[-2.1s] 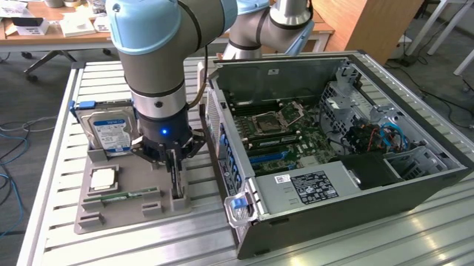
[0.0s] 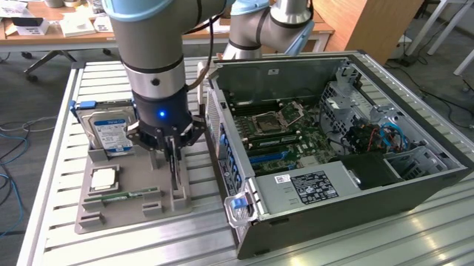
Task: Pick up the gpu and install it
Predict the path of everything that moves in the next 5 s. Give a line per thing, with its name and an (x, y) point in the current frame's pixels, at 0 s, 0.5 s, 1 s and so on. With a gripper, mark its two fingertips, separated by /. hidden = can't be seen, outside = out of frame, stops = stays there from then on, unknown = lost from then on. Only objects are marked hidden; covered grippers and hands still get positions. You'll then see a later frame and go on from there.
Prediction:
graphics card with black cooler: (173, 158) (172, 151) (171, 143) (170, 135) (169, 126) (168, 117) (167, 105) (166, 95) (166, 94) (169, 92) (177, 91)
gripper: (180, 157)/(171, 158) (179, 149)/(170, 151) (178, 142)/(169, 143) (177, 134)/(167, 135) (176, 125)/(166, 126) (174, 115)/(164, 116) (173, 105)/(162, 106) (172, 94)/(161, 95) (172, 93)/(160, 94) (173, 92)/(162, 93) (177, 90)/(166, 91)

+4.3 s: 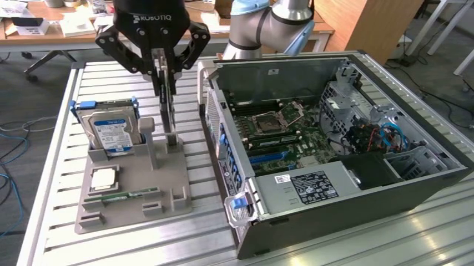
graphics card with black cooler: (166, 93) (174, 91) (182, 90) (190, 88) (204, 86) (218, 84) (232, 83) (245, 81) (258, 80) (274, 78) (290, 75)
gripper: (172, 92)/(161, 93) (175, 91)/(164, 92) (182, 89)/(171, 90) (193, 87)/(182, 88) (207, 85)/(197, 86) (221, 83)/(211, 84) (234, 81)/(224, 82) (247, 80)/(238, 81) (260, 79)/(251, 80) (272, 78)/(263, 79) (305, 75)/(297, 76)

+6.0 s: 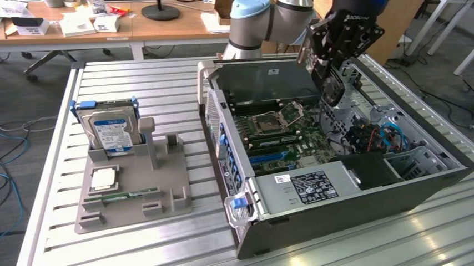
graphics card with black cooler: (323, 71) (328, 70) (332, 70) (337, 69) (339, 68) stops
gripper: (330, 73)/(322, 73) (340, 72)/(332, 72) (346, 71)/(339, 71) (346, 71)/(339, 71) (348, 71)/(341, 71) stops

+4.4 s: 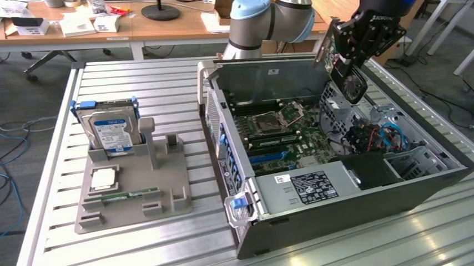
graphics card with black cooler: (342, 68) (341, 68) (341, 68) (340, 69) (338, 69) (337, 70) (336, 70) (335, 71) (333, 72) stops

